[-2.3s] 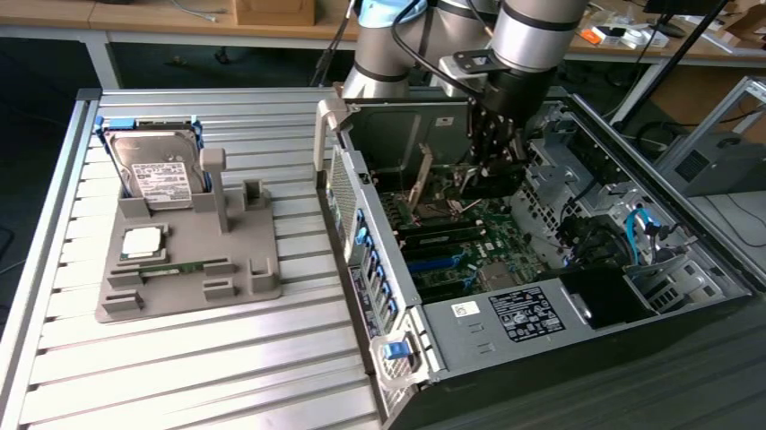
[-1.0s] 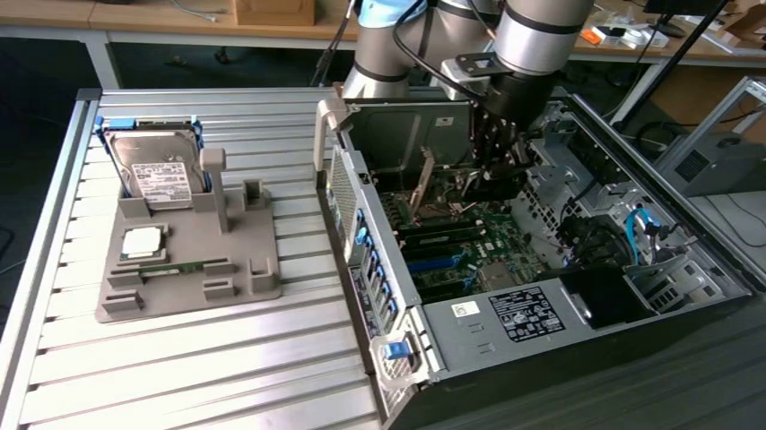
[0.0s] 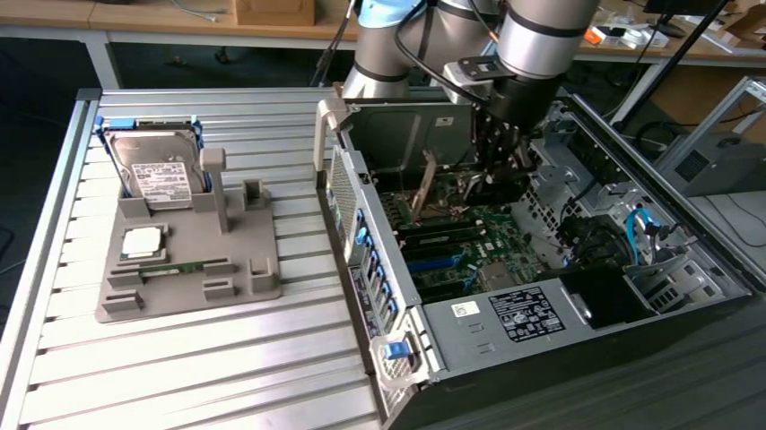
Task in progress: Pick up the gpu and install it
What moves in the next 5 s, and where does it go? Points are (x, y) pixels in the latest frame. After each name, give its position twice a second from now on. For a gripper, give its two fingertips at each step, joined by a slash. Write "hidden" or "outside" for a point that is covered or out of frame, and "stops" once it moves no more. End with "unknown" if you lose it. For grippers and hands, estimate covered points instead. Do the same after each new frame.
graphics card with metal bracket: (473, 188) (474, 189) (474, 191) (475, 192) (476, 194) (477, 196) (478, 197) (479, 199) stops
gripper: (480, 179)/(484, 189) (480, 181)/(485, 190) (481, 183)/(486, 192) (482, 184)/(487, 193) (483, 185)/(488, 195) (484, 187)/(489, 196) (485, 188)/(490, 197) (486, 190)/(492, 200) stops

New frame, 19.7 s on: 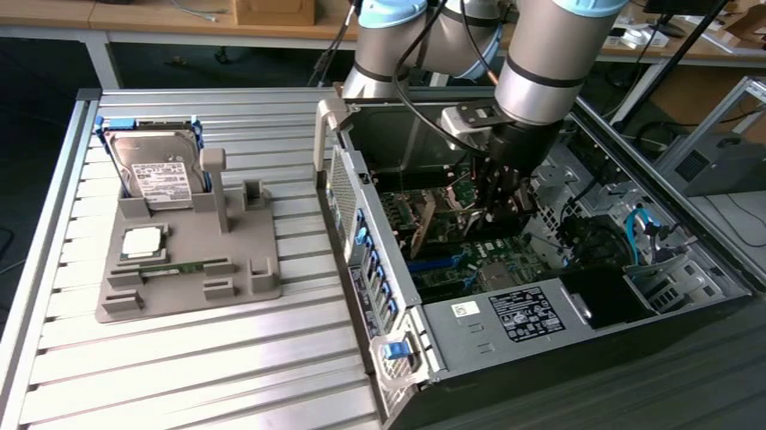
graphics card with metal bracket: (469, 225) (469, 225) (468, 225) (467, 226) (464, 227) (461, 228) (459, 229) (456, 229) (452, 232) (448, 234) (445, 235)
gripper: (480, 216)/(485, 226) (479, 216)/(484, 226) (479, 216)/(484, 226) (477, 217)/(482, 226) (475, 217)/(480, 227) (473, 217)/(478, 227) (471, 218)/(476, 228) (464, 220)/(469, 230) (461, 225)/(467, 235) (457, 227)/(462, 237) (453, 229)/(458, 239)

